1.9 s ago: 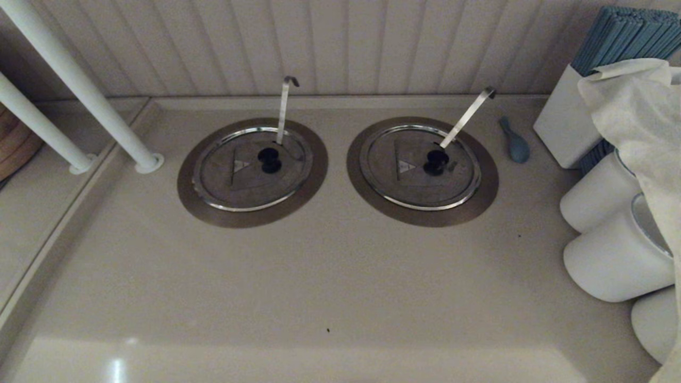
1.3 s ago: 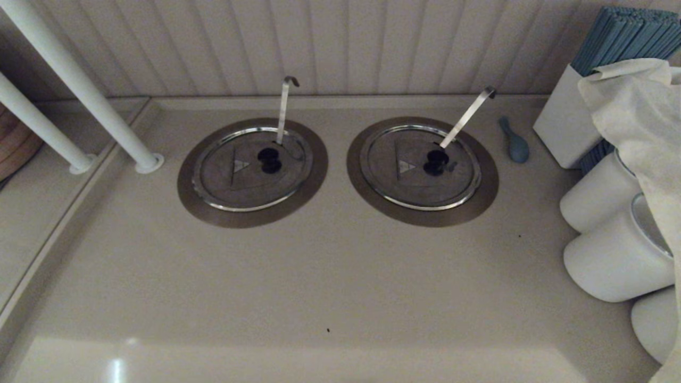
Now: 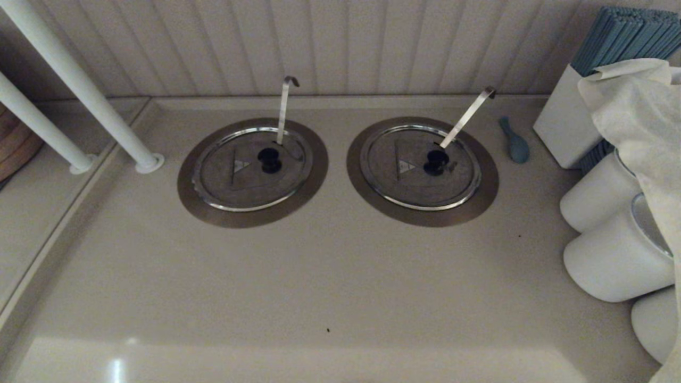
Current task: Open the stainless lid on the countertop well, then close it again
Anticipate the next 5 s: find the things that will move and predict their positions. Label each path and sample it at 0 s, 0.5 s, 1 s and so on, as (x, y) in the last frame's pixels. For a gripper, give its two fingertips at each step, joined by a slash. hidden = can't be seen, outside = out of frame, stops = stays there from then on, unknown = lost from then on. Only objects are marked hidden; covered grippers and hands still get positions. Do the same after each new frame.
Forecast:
robot's left gripper: outside outside (105, 158)/(108, 158) (191, 165)/(225, 164) (215, 175)/(257, 172) (231, 146)/(276, 143) (238, 139)/(285, 140) (247, 149)/(293, 153) (244, 151)/(288, 154) (242, 153)/(286, 156) (233, 152)/(277, 154)

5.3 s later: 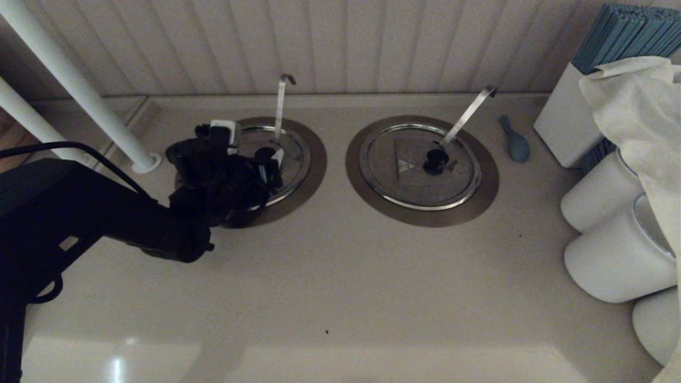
steel ladle with hooked handle: (280, 114) (266, 109) (261, 109) (273, 111) stops
robot's left gripper: (231, 150)/(276, 152) (227, 143)/(274, 145) (232, 147)/(278, 149) (255, 163)/(299, 167) (261, 171)/(304, 176) (258, 179)/(301, 185) (252, 165)/(296, 167) (246, 158)/(290, 158) (242, 156)/(287, 155) (239, 150)/(284, 149) (238, 149)/(284, 149)

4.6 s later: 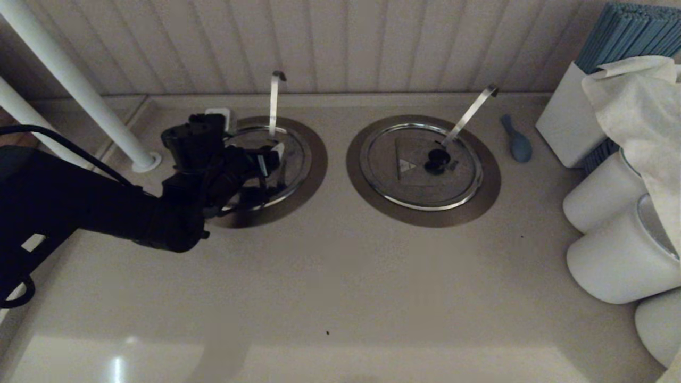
hinged stainless lid with black knob: (259, 165) (258, 165) (258, 164) (257, 163) (254, 160) (251, 158) (246, 155) (252, 160) (259, 165) stops
robot's left gripper: (238, 148)/(284, 148) (238, 151)/(284, 152) (240, 155)/(285, 158) (236, 152)/(281, 154) (230, 145)/(277, 146) (216, 136)/(264, 136) (209, 132)/(259, 133) (193, 121)/(247, 121) (203, 126)/(256, 127) (233, 139)/(286, 135) (236, 149)/(288, 147)

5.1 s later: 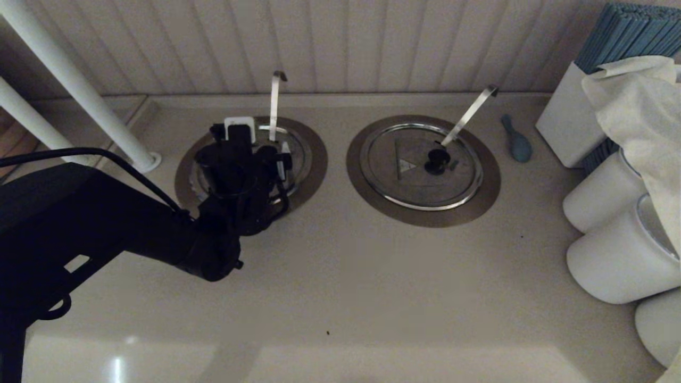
robot's left gripper: (235, 149)/(287, 147) (229, 153)/(281, 151) (225, 153)/(277, 152) (218, 150)/(271, 148) (227, 154)/(279, 151) (238, 169)/(287, 165) (221, 157)/(272, 151) (215, 151)/(267, 144) (205, 150)/(259, 142) (175, 157)/(233, 148) (139, 162)/(202, 151)

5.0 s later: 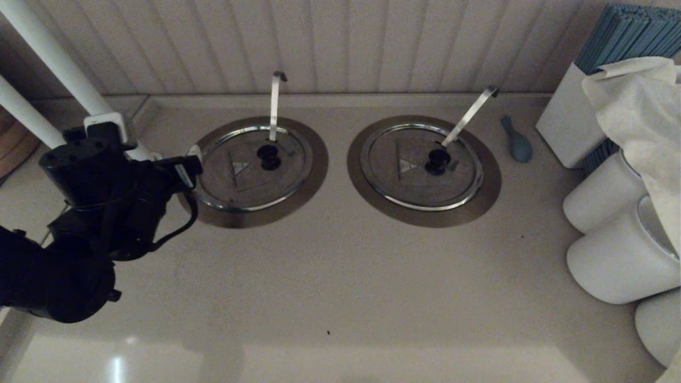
hinged stainless lid with black knob: (259, 165) (259, 165) (259, 165) (258, 165) (256, 164) (254, 162) (252, 159) (247, 156) (243, 156) (235, 157) (227, 159)
robot's left gripper: (139, 162)/(202, 151) (183, 150)/(241, 140) (236, 153)/(286, 145) (243, 164)/(290, 157) (225, 165)/(274, 158) (219, 163)/(270, 155) (212, 160)/(264, 151) (204, 156)/(256, 147) (193, 155)/(247, 145) (180, 154)/(237, 144) (160, 156)/(220, 144)

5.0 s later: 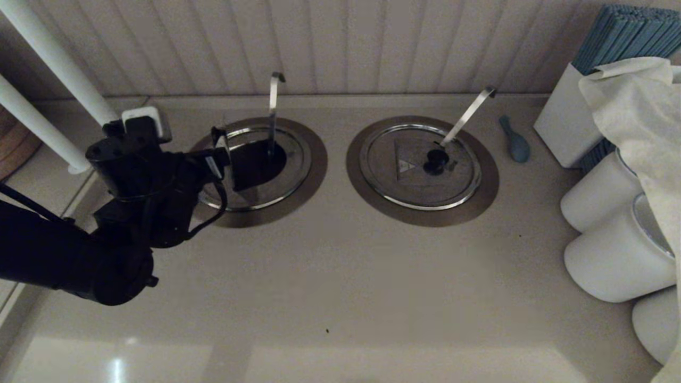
hinged stainless lid with black knob: (227, 159) (212, 164) (200, 169) stops
steel ladle with hooked handle: (273, 113) (273, 113) (273, 113) (273, 113) (273, 113) (273, 113) (273, 113) (278, 114) (260, 106) (237, 96) (240, 91)
robot's left gripper: (160, 156)/(220, 144) (104, 162)/(173, 147) (61, 145)/(141, 130) (170, 93)/(229, 88) (248, 110)/(295, 113) (260, 110)/(303, 114) (270, 117)/(304, 121) (284, 120)/(289, 120) (276, 114)/(278, 114) (245, 100)/(247, 100) (252, 88)/(255, 88)

